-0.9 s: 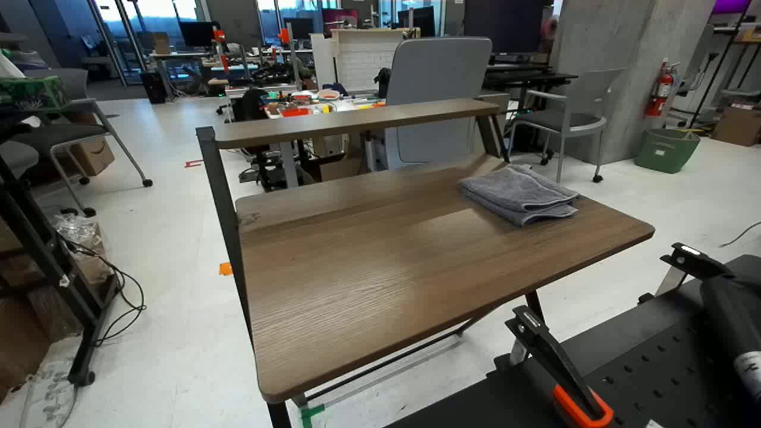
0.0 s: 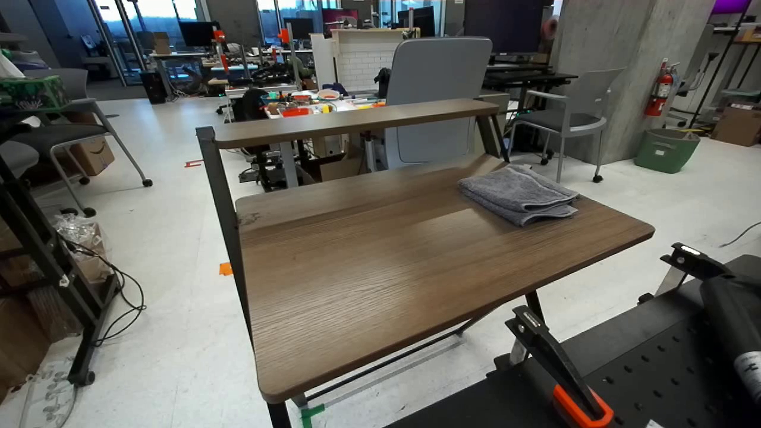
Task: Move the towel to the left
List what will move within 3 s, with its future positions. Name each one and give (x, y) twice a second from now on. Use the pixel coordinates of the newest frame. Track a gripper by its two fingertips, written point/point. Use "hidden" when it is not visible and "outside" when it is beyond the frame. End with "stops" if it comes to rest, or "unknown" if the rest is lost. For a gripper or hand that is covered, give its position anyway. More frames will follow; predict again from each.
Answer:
folded gray towel: (518, 194) (518, 194) (518, 194) (518, 194) (518, 194) (494, 195) (444, 203)
gripper: outside outside (608, 97)/(550, 97) (574, 153)/(523, 152) (553, 185)/(507, 184) (522, 194)/(478, 195) (471, 202)/(428, 210)

